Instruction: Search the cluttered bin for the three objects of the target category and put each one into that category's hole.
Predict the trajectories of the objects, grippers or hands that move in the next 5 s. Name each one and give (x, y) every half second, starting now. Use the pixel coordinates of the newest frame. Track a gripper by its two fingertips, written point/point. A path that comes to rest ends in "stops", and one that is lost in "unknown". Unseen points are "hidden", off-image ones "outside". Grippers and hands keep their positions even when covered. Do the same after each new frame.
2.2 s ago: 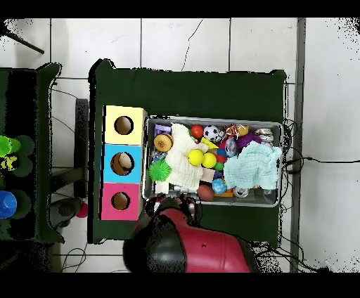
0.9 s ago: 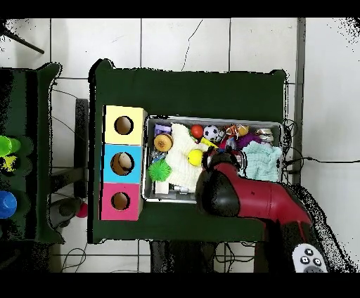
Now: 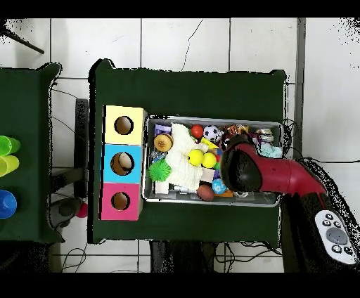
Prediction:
gripper: (234, 130)/(246, 129) (238, 120)/(250, 119) (235, 116)/(246, 114) (232, 118)/(243, 116) (231, 117)/(242, 115) (229, 111)/(240, 109) (228, 110)/(239, 107) (229, 114)/(240, 111) (231, 116)/(242, 114) (233, 118)/(244, 115) (233, 120)/(244, 116)

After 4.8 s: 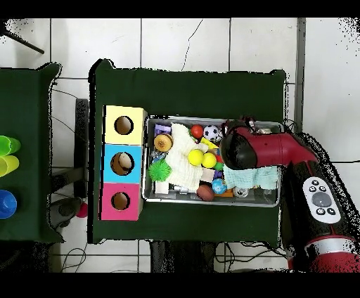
gripper: (233, 119)/(244, 116) (233, 122)/(244, 119) (234, 129)/(244, 126) (234, 131)/(245, 128) (234, 130)/(245, 127) (235, 129)/(246, 125) stops

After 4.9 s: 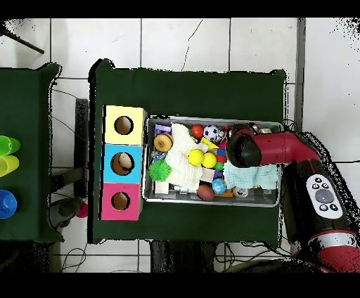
gripper: (237, 126)/(248, 123) (237, 127)/(248, 124) (235, 127)/(246, 125) (235, 126)/(246, 125) (235, 126)/(245, 125) (234, 126)/(245, 125) (233, 126)/(244, 126) (233, 126)/(243, 126) (233, 126)/(243, 126) (237, 126)/(237, 126) (236, 126)/(236, 126)

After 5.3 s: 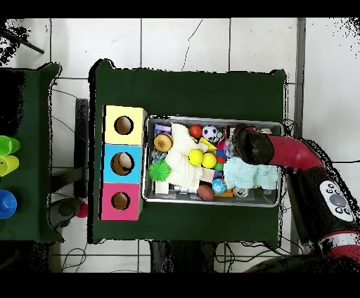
orange plush animal toy: (235, 133) (235, 133) (235, 134) (235, 134) (235, 135) (237, 137) (239, 139) (240, 140) (237, 141) (225, 140) (210, 145)
gripper: (237, 126)/(237, 126) (237, 130)/(237, 130) (236, 132)/(236, 132) (237, 132)/(237, 132) (239, 134)/(239, 134) (243, 136)/(243, 136) (246, 135)/(246, 135) (249, 134)/(249, 134) (248, 134)/(248, 134) (235, 133)/(235, 133) (217, 139)/(217, 139)

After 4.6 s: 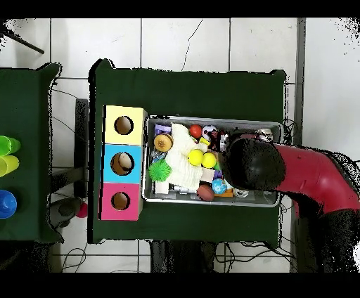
orange plush animal toy: (222, 140) (208, 147) (197, 152) (193, 154) (192, 156) (188, 160) (179, 164) (168, 170) (156, 178) (150, 182) (144, 186)
gripper: (232, 133)/(232, 133) (213, 141)/(213, 141) (198, 148)/(198, 148) (193, 151)/(193, 151) (192, 152)/(192, 152) (185, 160)/(185, 160) (178, 163)/(178, 163) (164, 171)/(164, 171) (153, 179)/(153, 179) (146, 186)/(146, 186) (142, 186)/(142, 186)

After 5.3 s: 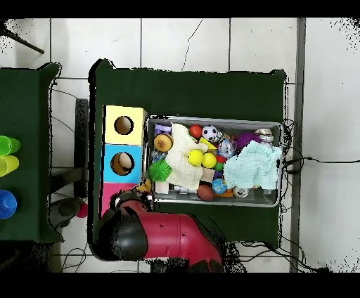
orange plush animal toy: (140, 189) (132, 195) (132, 196) (129, 195) (125, 196) (120, 197) (118, 194) (120, 195) (121, 198) (120, 201) (118, 205)
gripper: (136, 190)/(136, 190) (132, 196)/(132, 196) (131, 198)/(131, 198) (129, 195)/(129, 195) (122, 197)/(122, 197) (116, 198)/(116, 198) (115, 194)/(115, 194) (119, 198)/(119, 198) (119, 201)/(119, 201) (115, 208)/(115, 208) (114, 210)/(114, 210)

